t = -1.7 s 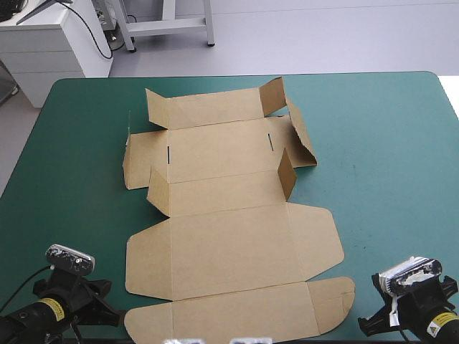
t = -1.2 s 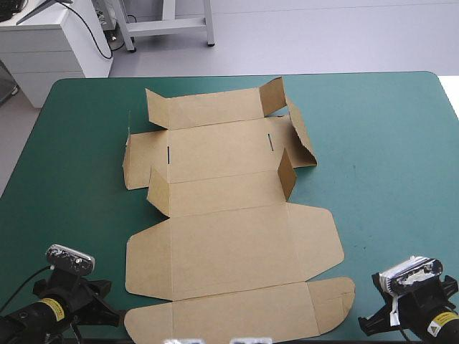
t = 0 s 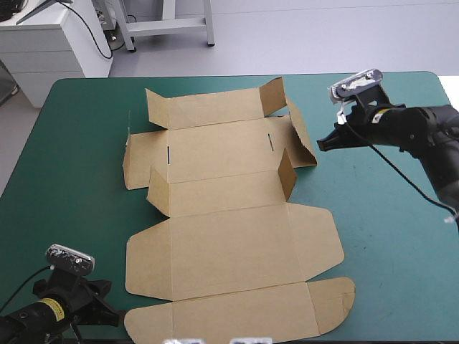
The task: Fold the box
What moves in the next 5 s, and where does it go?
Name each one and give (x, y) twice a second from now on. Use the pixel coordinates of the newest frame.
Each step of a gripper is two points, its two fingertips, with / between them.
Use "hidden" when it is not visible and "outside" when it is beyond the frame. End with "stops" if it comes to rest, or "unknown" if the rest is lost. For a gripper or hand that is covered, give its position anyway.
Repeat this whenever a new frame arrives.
brown cardboard box: (232, 209) (232, 209) (232, 209) (230, 210) (228, 210) (229, 209) (242, 210) (259, 220) (267, 222) (257, 225) (249, 224)
right gripper: (336, 125)/(341, 123) (294, 130)/(307, 126) (284, 133)/(303, 127) (289, 134)/(302, 129) (294, 134)/(302, 131) (297, 129)/(300, 128) (288, 114)/(290, 112) (265, 107)/(267, 103) (241, 110)/(242, 106) (218, 122)/(218, 118) (207, 129)/(207, 125)

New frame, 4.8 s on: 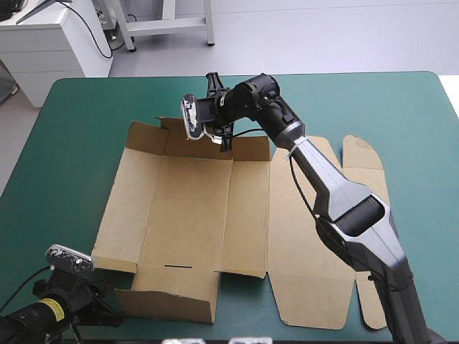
left gripper: (80, 286)/(86, 287) (80, 286)/(86, 287) (80, 286)/(86, 287) (80, 286)/(86, 287) (80, 286)/(86, 287) (80, 286)/(86, 287) (80, 285)/(85, 287) (76, 279)/(82, 280) (71, 268)/(76, 270) (70, 235)/(77, 237) (95, 187)/(101, 189)
right gripper: (205, 128)/(205, 125) (210, 131)/(210, 128) (208, 131)/(207, 127) (206, 128)/(205, 116) (229, 118)/(235, 103) (273, 89)/(289, 78) (321, 114)/(338, 105) (345, 172)/(365, 164) (362, 221)/(386, 215) (365, 230)/(388, 223) (364, 239)/(388, 232)

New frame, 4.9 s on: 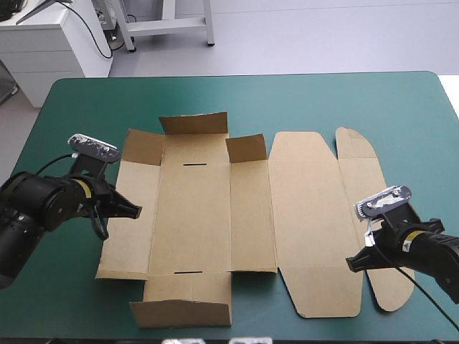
brown cardboard box: (252, 219) (252, 219) (252, 219) (252, 219) (252, 219) (252, 219) (256, 213) (261, 204) (266, 194) (268, 203) (267, 220)
left gripper: (102, 188)/(108, 191) (70, 180)/(75, 182) (35, 189)/(44, 194) (80, 211)/(103, 221) (120, 236)/(134, 224) (132, 239)/(138, 232) (139, 218)/(141, 215) (144, 186)/(147, 185) (150, 154)/(152, 154) (182, 136)/(184, 138) (225, 127)/(225, 130)
right gripper: (363, 238)/(387, 231) (371, 241)/(394, 235) stops

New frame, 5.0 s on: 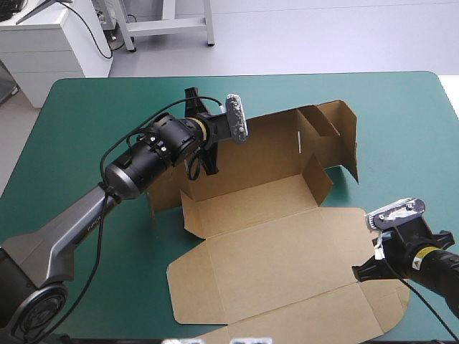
brown cardboard box: (268, 220) (262, 222) (252, 227) (251, 228) stops
left gripper: (225, 127)/(226, 130) (217, 126)/(218, 130) (218, 132)/(219, 136) (214, 136)/(215, 140) stops
right gripper: (374, 241)/(397, 235) (380, 235)/(404, 230) (381, 234)/(404, 229) (379, 226)/(403, 221) (373, 205)/(397, 200) (353, 141)/(376, 136) (340, 131)/(361, 128) (330, 127)/(350, 124) (327, 133)/(347, 132) (325, 139)/(343, 140) (321, 150)/(338, 149)

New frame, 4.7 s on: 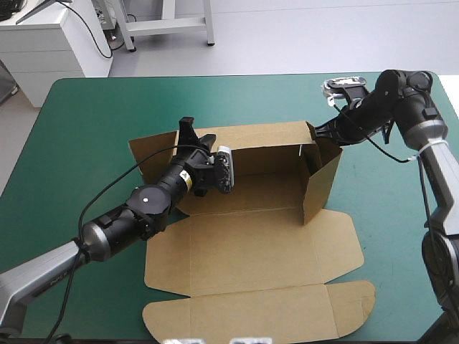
brown cardboard box: (250, 229) (249, 229) (249, 229) (248, 229) (248, 229) (248, 229) (248, 229) (250, 232) (253, 238) (255, 241) (256, 241)
left gripper: (214, 135)/(215, 140) (215, 136)/(215, 140) (215, 136)/(216, 140) (215, 136)/(216, 140) (215, 136)/(216, 140) (216, 137)/(217, 141) (216, 139)/(217, 143) (222, 141)/(223, 158) (241, 149)/(242, 173) (249, 162)/(251, 187) (233, 167)/(239, 193)
right gripper: (324, 141)/(342, 143) (320, 154)/(335, 153) (315, 168)/(329, 162) (309, 179)/(323, 170) (299, 181)/(317, 168) (293, 175)/(311, 163) (299, 170)/(311, 163) (302, 166)/(308, 164) stops

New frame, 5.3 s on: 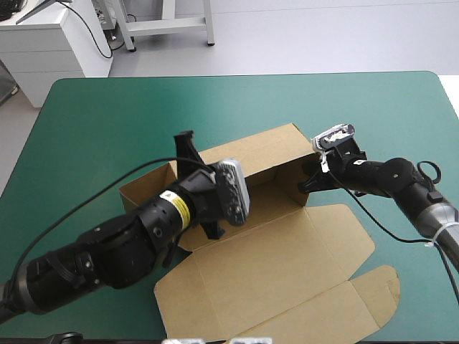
brown cardboard box: (256, 241) (257, 241) (262, 241) (274, 238) (281, 229) (268, 205) (270, 207) (276, 221) (275, 217) (285, 200) (293, 186)
left gripper: (222, 169)/(230, 195) (111, 125)/(135, 132) (60, 130)/(83, 135) (62, 131)/(85, 136) (64, 131)/(87, 136) (64, 130)/(87, 135) (64, 131)/(87, 136) (66, 131)/(89, 136) (69, 129)/(92, 134) (69, 128)/(92, 133) (68, 139)/(90, 144)
right gripper: (302, 167)/(308, 165) (304, 167)/(309, 165) (307, 168)/(312, 166) (317, 168)/(323, 166) (321, 162)/(327, 160) (307, 151)/(314, 149) (307, 150)/(315, 147) (311, 154)/(317, 152) (314, 150)/(320, 147) (332, 134)/(338, 132) (356, 118)/(363, 115)

